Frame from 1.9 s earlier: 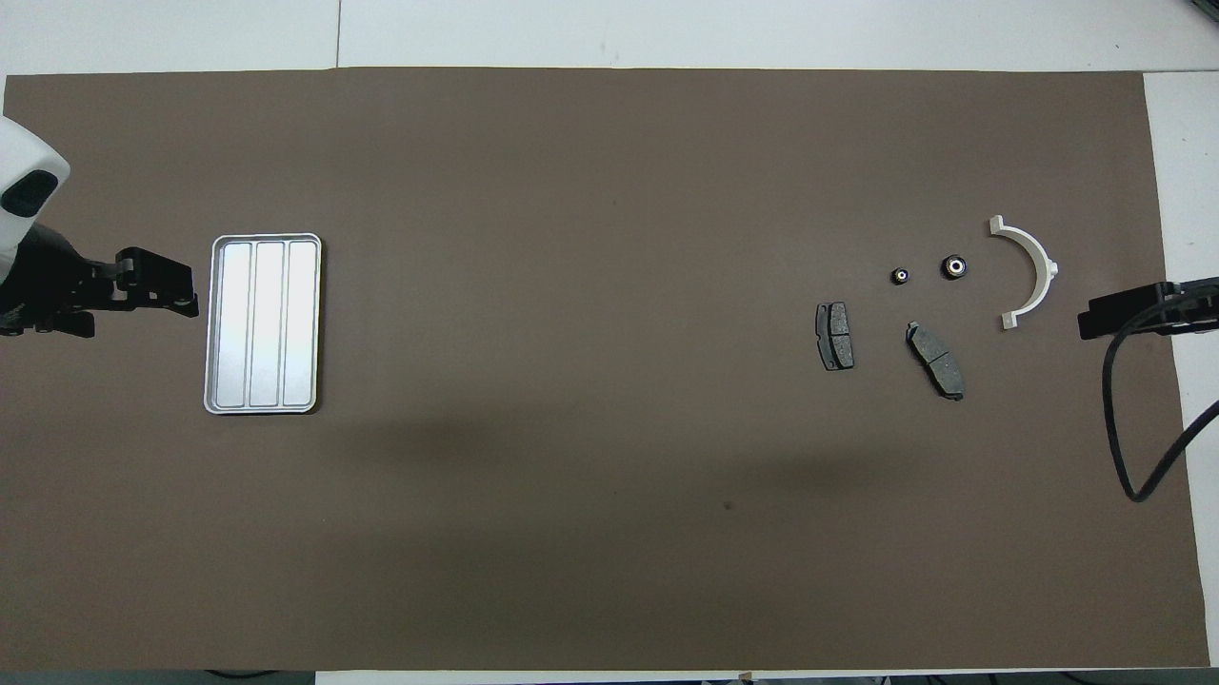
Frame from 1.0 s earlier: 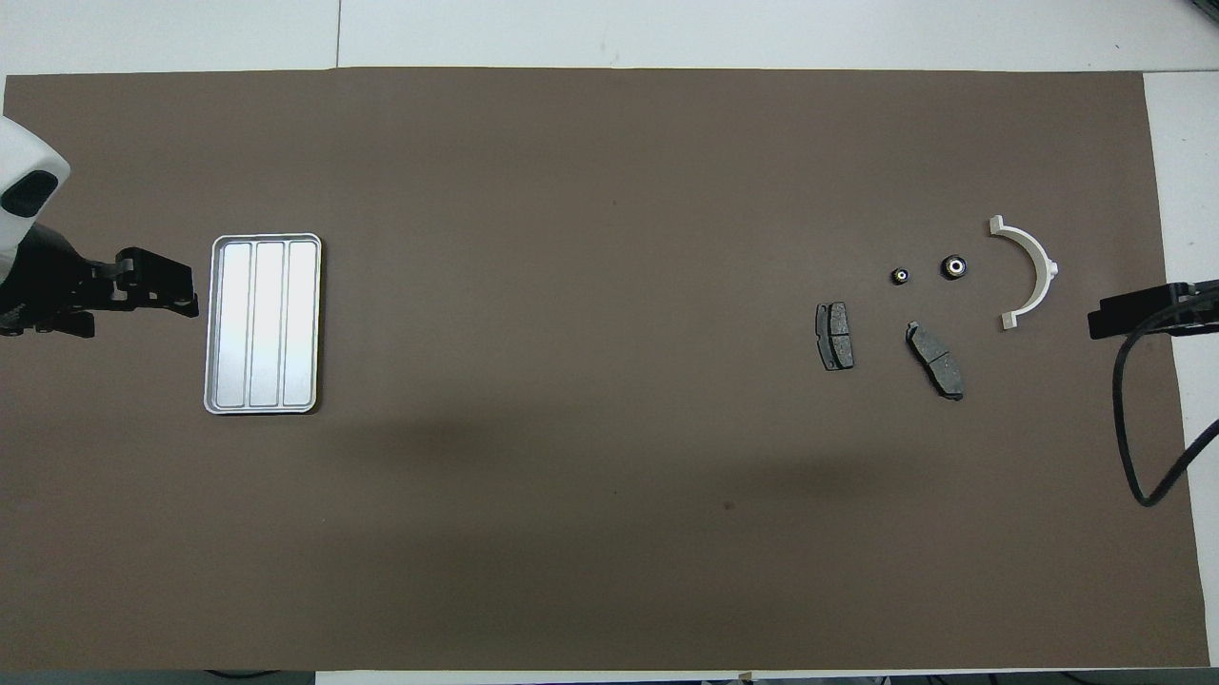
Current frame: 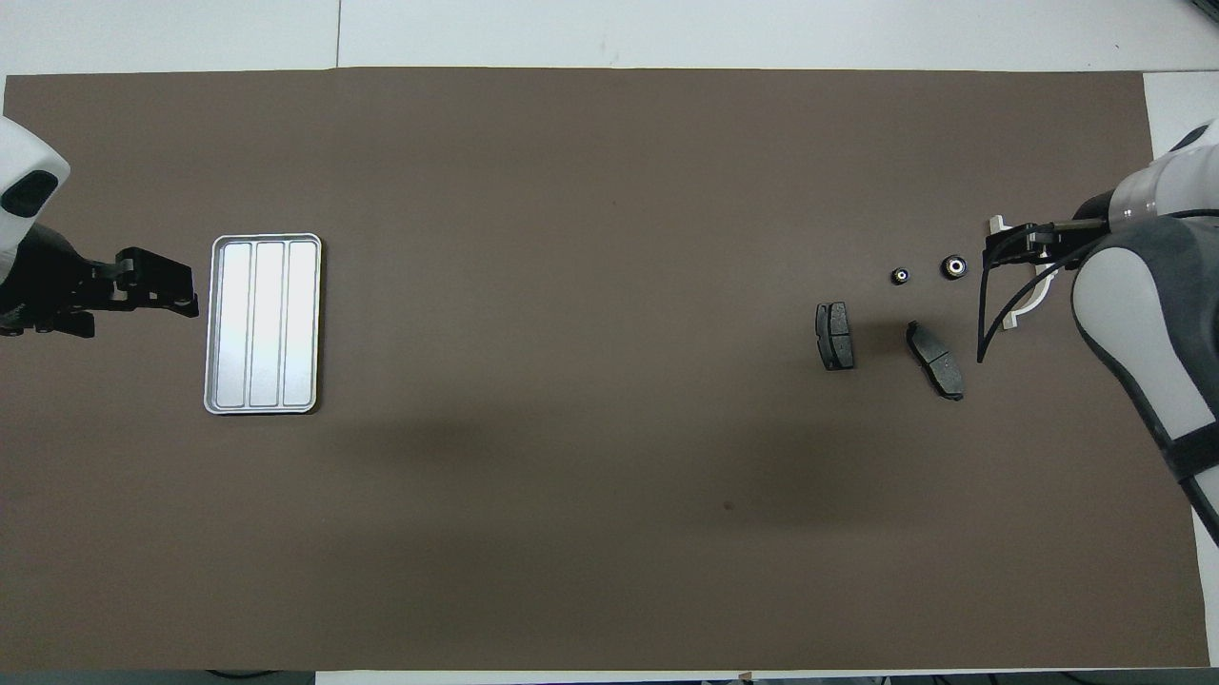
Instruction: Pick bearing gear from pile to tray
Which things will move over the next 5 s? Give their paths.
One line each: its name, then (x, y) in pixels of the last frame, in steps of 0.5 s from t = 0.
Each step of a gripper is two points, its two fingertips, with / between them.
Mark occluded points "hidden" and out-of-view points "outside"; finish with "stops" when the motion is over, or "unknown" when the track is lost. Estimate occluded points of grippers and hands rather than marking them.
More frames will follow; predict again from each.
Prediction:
robot's right gripper: (1069, 259)/(992, 258) (1024, 261)/(953, 262) (1015, 258)/(946, 260) (1004, 259)/(938, 262) (999, 256)/(934, 259) (992, 256)/(928, 259) (985, 259)/(928, 262) (969, 262)/(944, 263) (969, 223)/(942, 224) (825, 222)/(795, 220) (662, 288)/(634, 280)

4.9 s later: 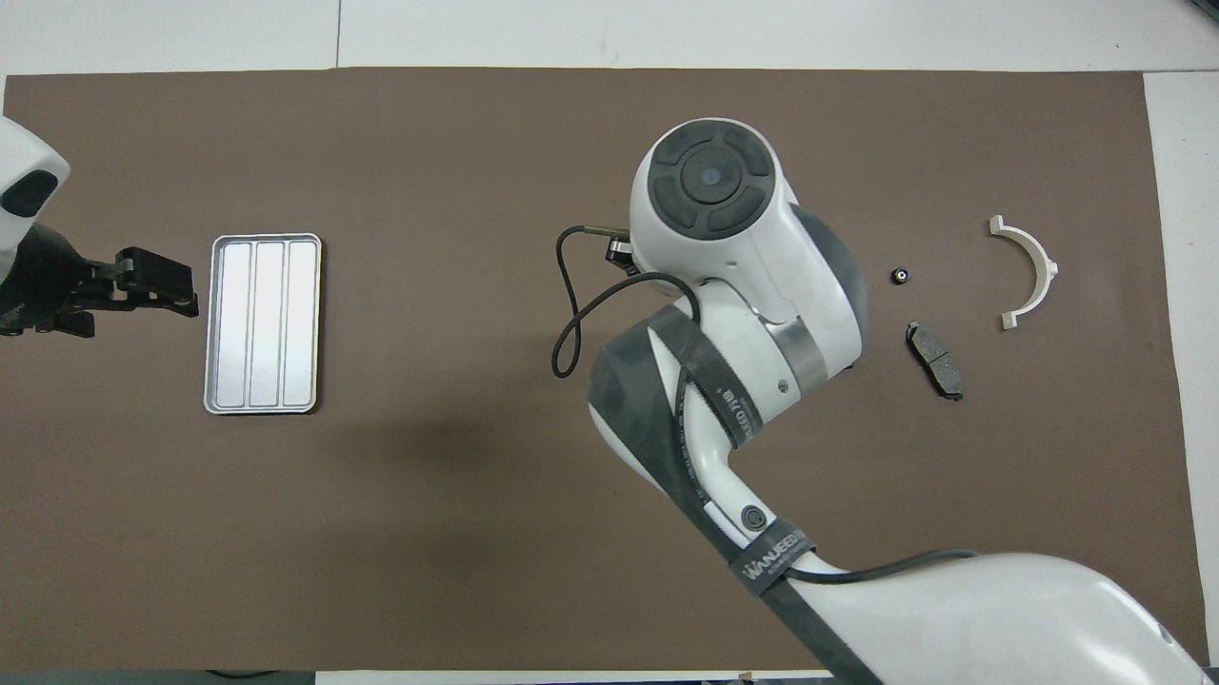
robot's left gripper: (187, 304)/(88, 323) (187, 304)/(88, 323) (187, 304)/(88, 323) (187, 304)/(88, 323) (187, 304)/(88, 323) (193, 304)/(94, 323) (197, 305)/(98, 324) (241, 299)/(148, 322) (396, 292)/(316, 317) (559, 272)/(492, 301) (619, 289)/(558, 320)
robot's right gripper: (687, 280)/(658, 273) (636, 306)/(611, 298) (628, 320)/(603, 312) (635, 339)/(613, 332) (640, 347)/(616, 340) (696, 304)/(630, 282) (880, 211)/(806, 212) (932, 221)/(862, 237) (940, 254)/(874, 270) (956, 255)/(892, 271) (944, 259)/(882, 275)

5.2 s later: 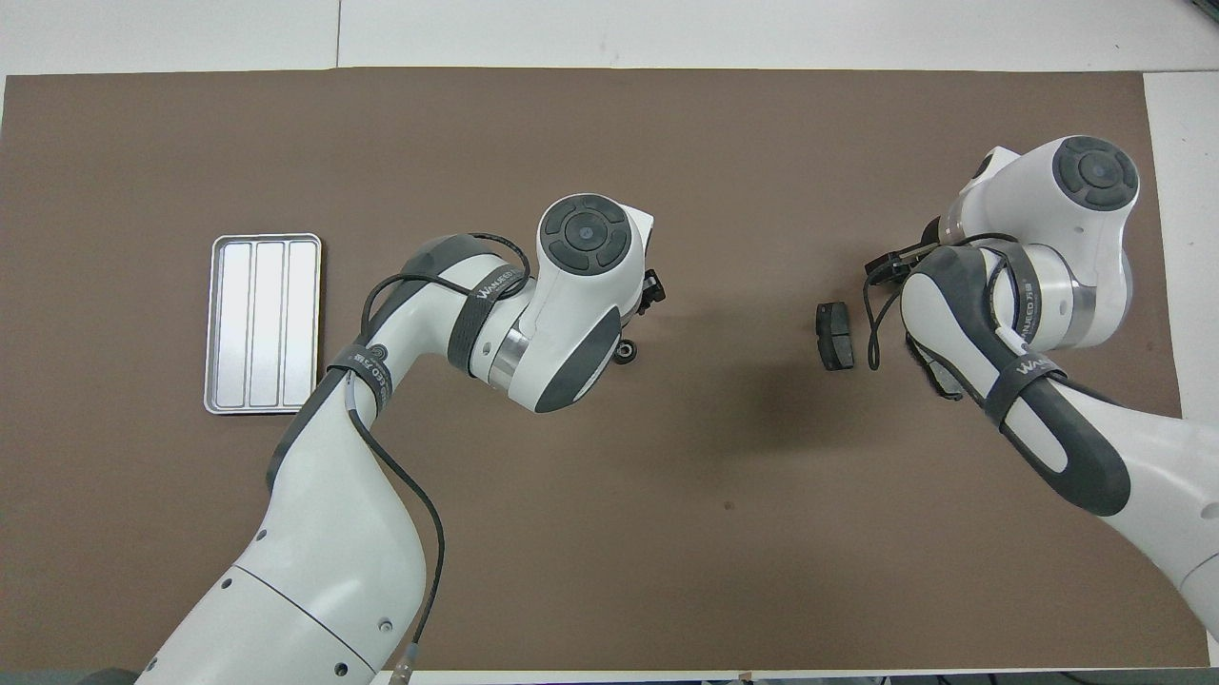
large black bearing gear: (625, 350) hidden hidden hidden hidden hidden (386, 332) (306, 347) (281, 362) (277, 371) (279, 374)
robot's left gripper: (635, 306)/(575, 336) (647, 326)/(588, 354) (650, 329)/(596, 355) (642, 335)/(602, 354) (629, 340)/(607, 351) (569, 316)/(546, 328) (384, 320)/(357, 328) (312, 333)/(286, 338) (296, 350)/(270, 355) (292, 360)/(267, 364) (288, 361)/(263, 365)
robot's right gripper: (938, 259)/(877, 275) (933, 261)/(872, 277) (913, 269)/(882, 277) (924, 248)/(907, 252) (935, 214)/(917, 219) (897, 211)/(878, 213) (723, 271)/(704, 267) (627, 332)/(609, 326) (623, 341)/(607, 334) (641, 356)/(625, 350) (636, 362)/(621, 357)

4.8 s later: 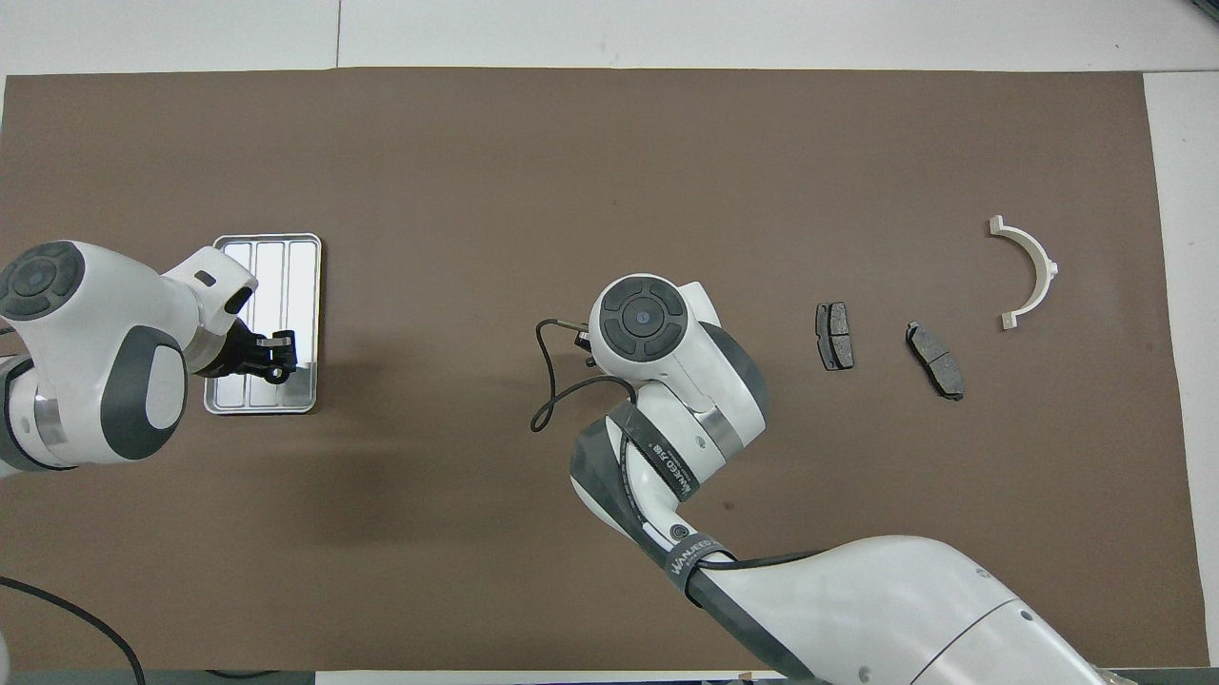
robot's left gripper: (287, 360)/(262, 365) (293, 365)/(268, 369) (296, 366)/(267, 371) (294, 333)/(252, 342) (422, 300)/(380, 316) (607, 301)/(570, 322) (638, 322)/(603, 341) (636, 331)/(600, 350) (640, 337)/(604, 357) stops
robot's right gripper: (638, 360)/(623, 354) (639, 365)/(618, 357) (671, 315)/(605, 285) (861, 205)/(784, 205) (1072, 185)/(987, 212) (1121, 256)/(1020, 273) (1128, 273)/(1022, 280) (1124, 267)/(1016, 277) (1138, 264)/(1030, 273) (1151, 264)/(1043, 272) (1157, 284)/(1049, 290)

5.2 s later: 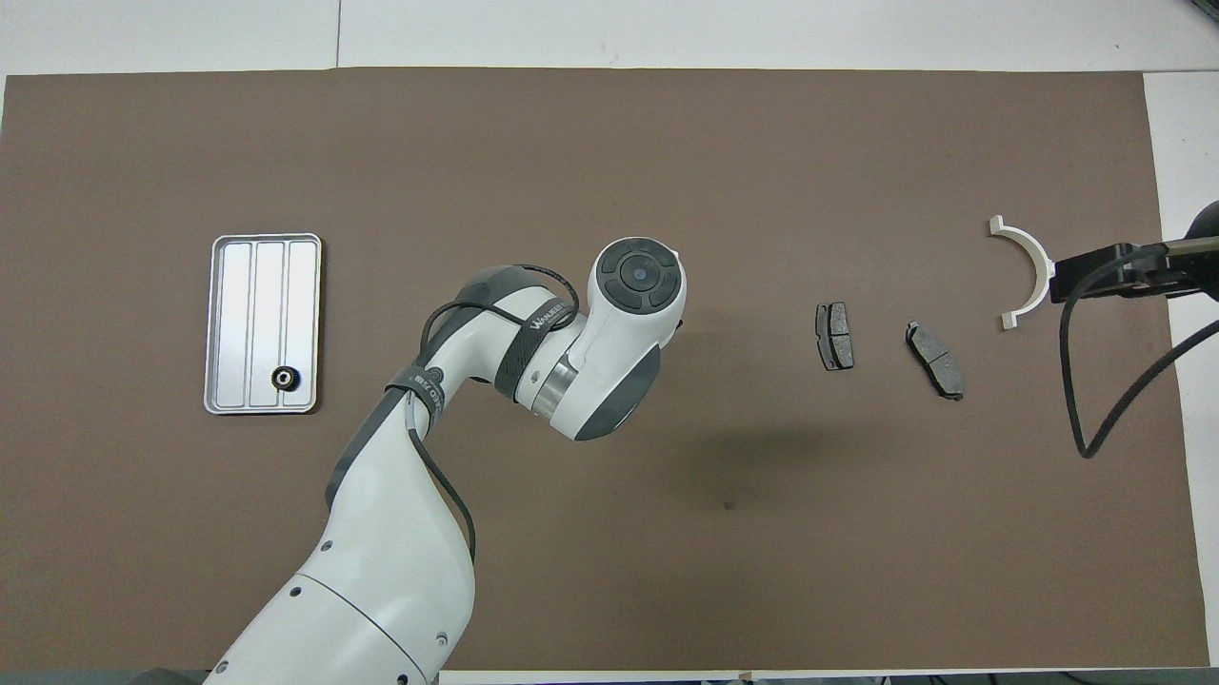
small black bearing gear: hidden hidden hidden (334, 269) (272, 275) (250, 296) (252, 311) stops
robot's left gripper: (639, 346)/(609, 364) (633, 350)/(619, 359) (513, 290)/(498, 299) (324, 257)/(308, 265) (267, 258)/(250, 264) (256, 289)/(240, 295) (255, 301)/(239, 306) (260, 307)/(242, 313) (266, 285)/(201, 306) (199, 272)/(122, 298) (140, 302)/(48, 329)

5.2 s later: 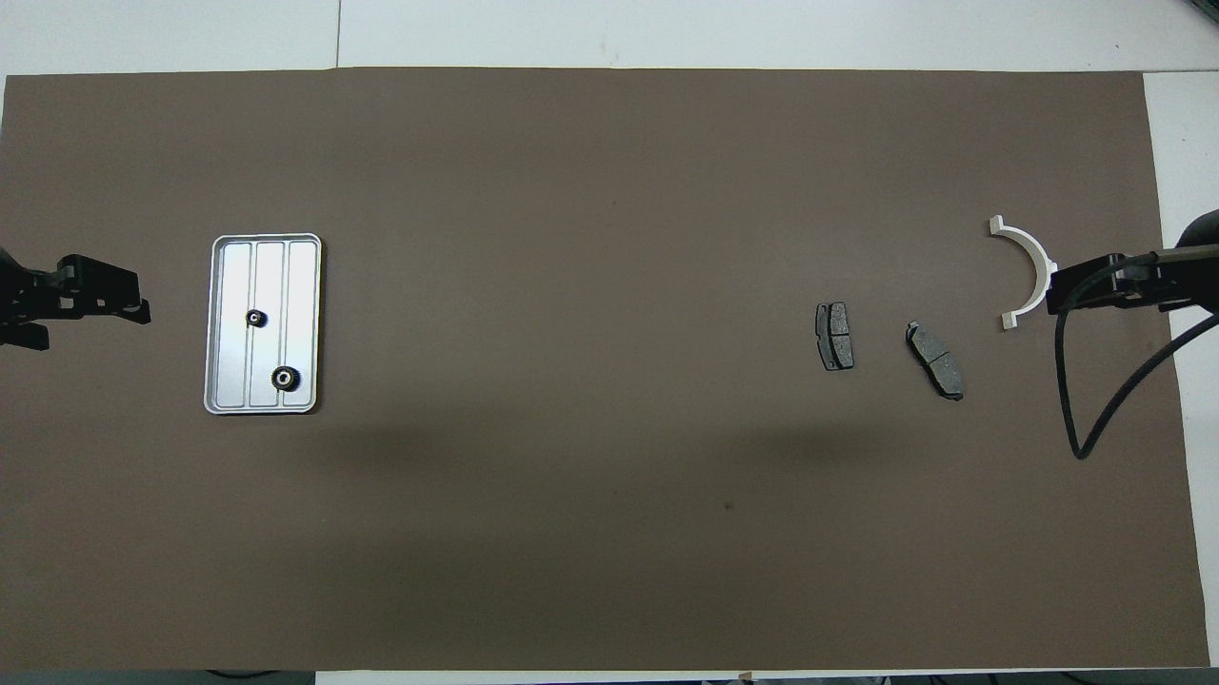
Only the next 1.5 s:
robot's left gripper: (137, 311)/(40, 336) (153, 312)/(55, 328) (163, 307)/(65, 319) (169, 304)/(68, 313)

